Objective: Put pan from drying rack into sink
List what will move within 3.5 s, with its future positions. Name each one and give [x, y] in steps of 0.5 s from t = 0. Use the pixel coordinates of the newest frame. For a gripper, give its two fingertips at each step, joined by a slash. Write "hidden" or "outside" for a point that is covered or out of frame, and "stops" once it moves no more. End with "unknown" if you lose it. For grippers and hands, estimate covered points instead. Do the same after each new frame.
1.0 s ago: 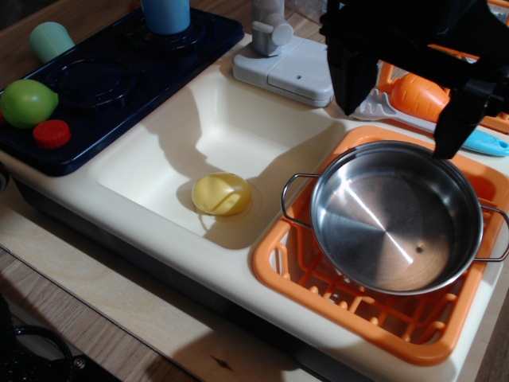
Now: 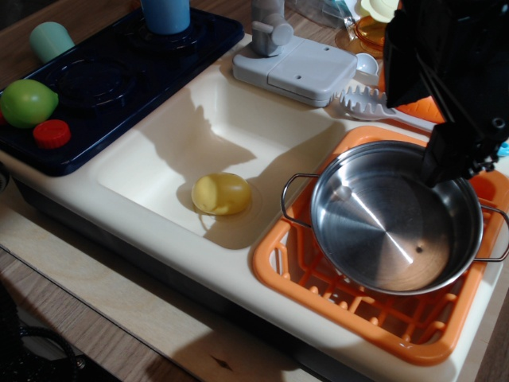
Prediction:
steel pan with two handles: [396, 217] [396, 217] [396, 217] [395, 219] [394, 213] [294, 131] [217, 139] [215, 135]
black robot gripper: [391, 107]/[428, 185] [385, 115]/[399, 177] [382, 151]/[382, 218] [383, 178]/[381, 190] [387, 162]/[384, 173] [305, 86]/[301, 94] [236, 93]/[229, 101] [234, 93]/[226, 102]

